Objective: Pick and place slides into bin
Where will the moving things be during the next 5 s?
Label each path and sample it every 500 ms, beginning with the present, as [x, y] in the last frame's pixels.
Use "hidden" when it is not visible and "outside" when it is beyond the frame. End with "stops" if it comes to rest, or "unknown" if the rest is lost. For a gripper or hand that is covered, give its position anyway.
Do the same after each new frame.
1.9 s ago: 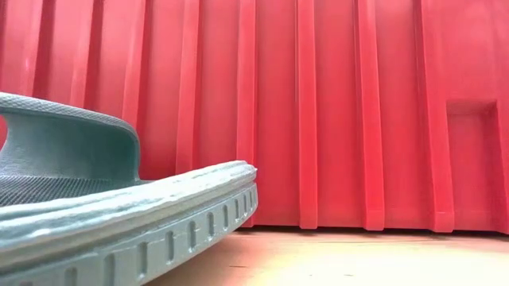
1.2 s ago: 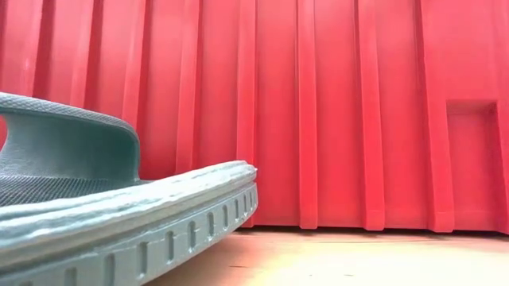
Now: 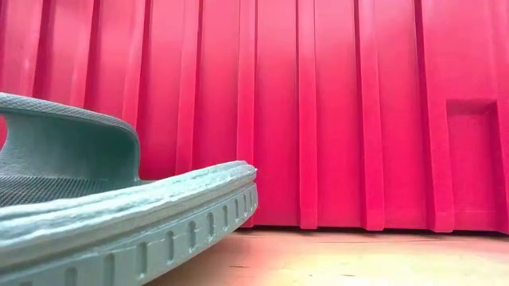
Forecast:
grey-green slide sandal: [106, 195] [106, 195] [106, 195] [106, 195] [106, 195] [106, 195] [106, 195] [106, 195] [123, 200] hidden hidden

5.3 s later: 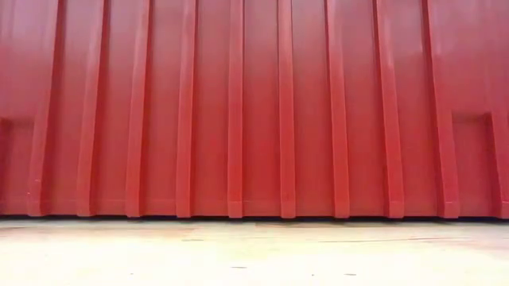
red ribbed plastic bin: [247, 106] [247, 106] [247, 106] [247, 106] [247, 106] [247, 106] [247, 106] [253, 106] [262, 106] stops

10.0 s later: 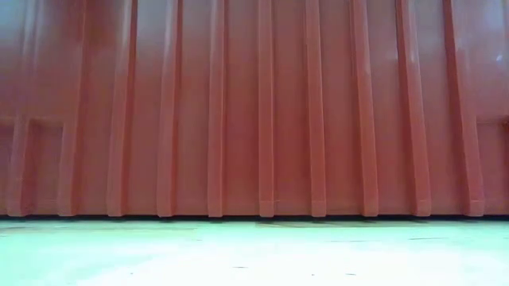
red ribbed plastic bin: [262, 106] [262, 106] [262, 106] [262, 106] [270, 108] [274, 108] stops

